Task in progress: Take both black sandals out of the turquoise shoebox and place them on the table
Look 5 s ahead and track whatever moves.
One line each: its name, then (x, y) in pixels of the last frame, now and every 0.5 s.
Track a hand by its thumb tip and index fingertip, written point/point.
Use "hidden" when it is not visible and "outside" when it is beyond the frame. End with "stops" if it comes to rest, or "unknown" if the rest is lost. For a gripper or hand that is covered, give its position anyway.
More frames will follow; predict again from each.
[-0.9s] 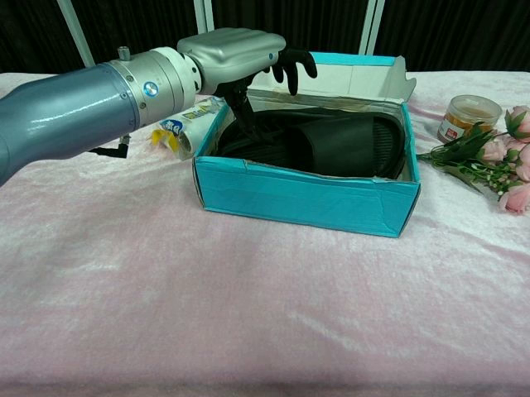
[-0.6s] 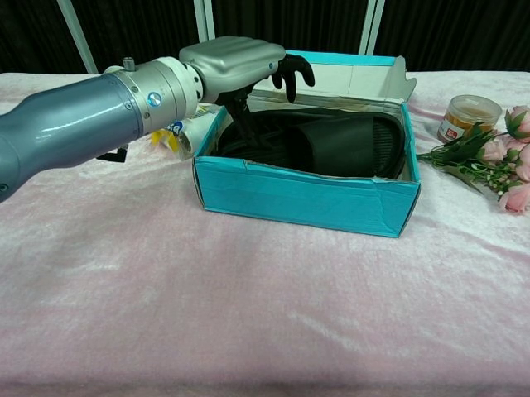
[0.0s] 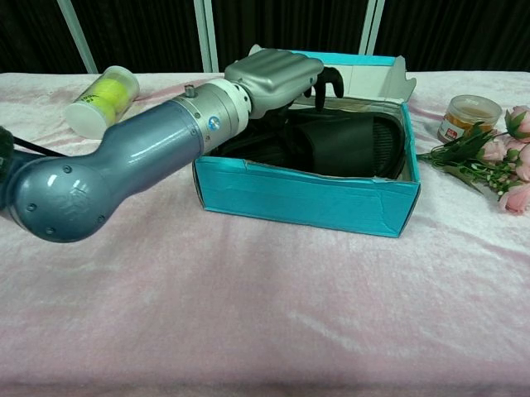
black slide sandal: (313, 149) (340, 149) (330, 141) (305, 73) (126, 37) (46, 129) (74, 151) (72, 177) (76, 220) (85, 242) (85, 242)
black slide sandal: (310, 136) (331, 142) (319, 161) (314, 162) stops
turquoise shoebox: (309, 147) (338, 147) (330, 168) (320, 168) stops
five-fingered robot hand: (303, 154)/(340, 96) (348, 146)/(364, 121) (319, 120)/(340, 89) (286, 35)/(311, 0) outside (35, 103)/(25, 81) (57, 125)/(80, 54) (49, 148)/(100, 64) (41, 185)/(97, 107) (90, 181)/(128, 103) (190, 149)/(214, 74)

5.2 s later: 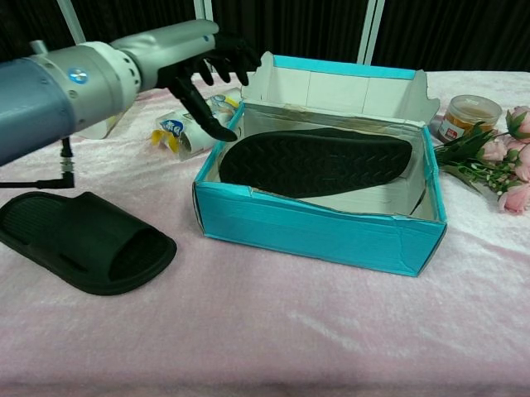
black slide sandal: (314, 162) (314, 162) (316, 165) (311, 151) (281, 86) (130, 65) (39, 90) (33, 113) (11, 109) (35, 143) (58, 153)
five-fingered robot hand: (236, 138)/(258, 66) (300, 178)/(320, 111) (311, 190)/(325, 137) (317, 158)/(320, 122) (291, 80)/(286, 46) (124, 45)/(111, 18) outside outside outside outside (65, 88)/(43, 46)

